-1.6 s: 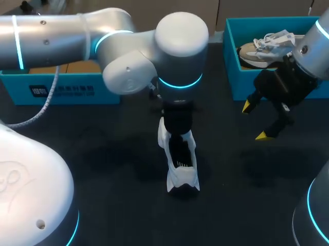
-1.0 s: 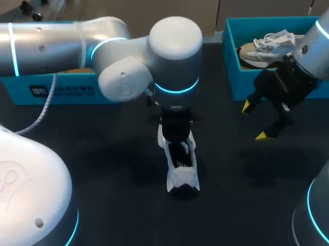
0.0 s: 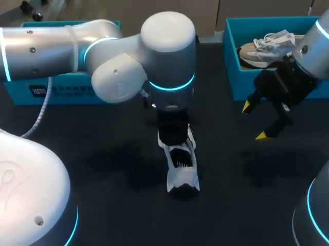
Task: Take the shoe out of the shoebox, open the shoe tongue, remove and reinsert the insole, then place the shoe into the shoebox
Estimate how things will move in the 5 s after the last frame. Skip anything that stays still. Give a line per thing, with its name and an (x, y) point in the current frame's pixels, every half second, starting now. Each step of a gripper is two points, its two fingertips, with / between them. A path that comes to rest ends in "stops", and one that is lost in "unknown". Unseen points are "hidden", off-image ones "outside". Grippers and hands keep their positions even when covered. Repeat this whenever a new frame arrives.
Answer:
robot's left gripper: (179, 142)/(170, 142) (183, 147)/(173, 149) (188, 138)/(171, 147) (189, 136)/(163, 148) (179, 141)/(160, 161) (166, 147)/(161, 173) (174, 152)/(174, 180) (185, 163)/(187, 192) (185, 165)/(185, 194) (183, 164)/(184, 193) (178, 170)/(181, 198)

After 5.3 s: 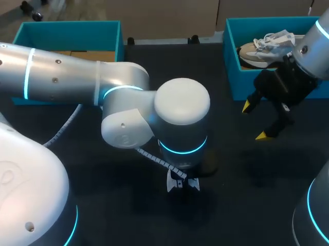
white sneaker with black logo: (178, 151) (178, 151) (177, 151) (175, 140) (172, 119) (168, 95) (166, 93) (147, 81) (123, 70) (89, 63) (54, 57)
robot's left gripper: (181, 173)/(185, 200) (183, 184)/(184, 196) (183, 190)/(183, 195) (180, 179)/(180, 184) (170, 150)/(169, 155) (163, 128)/(162, 133) (160, 126)/(159, 131) (138, 113)/(137, 118) (109, 100)/(106, 104) (70, 92)/(67, 96) (36, 84)/(33, 88)

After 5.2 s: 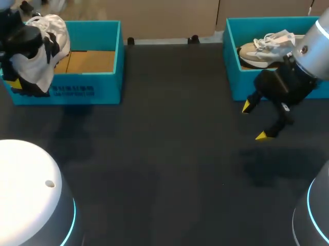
white sneaker with black logo: (40, 54) (40, 54) (29, 46) (21, 38) (17, 30) (12, 23) (17, 24) (27, 25) (33, 31) (37, 38) (43, 43)
robot's left gripper: (22, 84)/(19, 88) (21, 84)/(18, 88) (13, 76)/(9, 80) (1, 65)/outside outside outside outside outside outside outside outside

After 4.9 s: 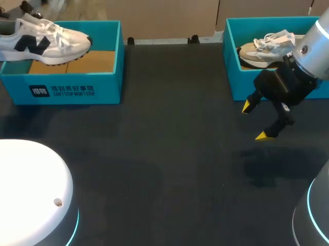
white sneaker with black logo: (41, 43) (48, 41) (54, 45) (60, 51) (62, 56) (64, 61) (65, 66) (64, 72) (65, 76) stops
robot's left gripper: outside (2, 37)/outside (12, 37)/(7, 36) (20, 46)/(15, 45) (25, 55)/(20, 54) (26, 60)/(21, 59) (26, 66)/(21, 66) (26, 73)/(22, 72) (28, 80)/(23, 79) (29, 82)/(24, 81) (31, 82)/(21, 80)

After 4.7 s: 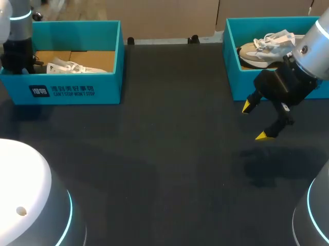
robot's left gripper: (30, 83)/(23, 82) (31, 80)/(20, 78) (34, 66)/(16, 65) (32, 54)/(8, 54) (34, 42)/(8, 46) (35, 38)/(8, 41) stops
robot's right gripper: (258, 139)/(246, 114) (258, 139)/(246, 114) (258, 139)/(246, 114) (258, 139)/(246, 114) (258, 139)/(246, 114) (269, 117)/(260, 93) (282, 87)/(273, 63) (286, 76)/(280, 54) (285, 68)/(285, 48) (289, 47)/(302, 32) (288, 39)/(309, 33)

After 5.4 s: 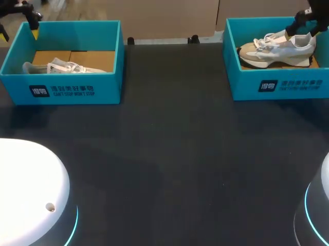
robot's right gripper: (287, 39)/(310, 35) (295, 36)/(319, 33) (301, 26)/(325, 25) (300, 25)/(324, 25) (306, 27)/outside (307, 30)/(328, 30) (309, 34)/(320, 33) (309, 39)/(319, 38) (308, 43)/(319, 42) (308, 50)/(319, 49) (308, 53)/(317, 52)

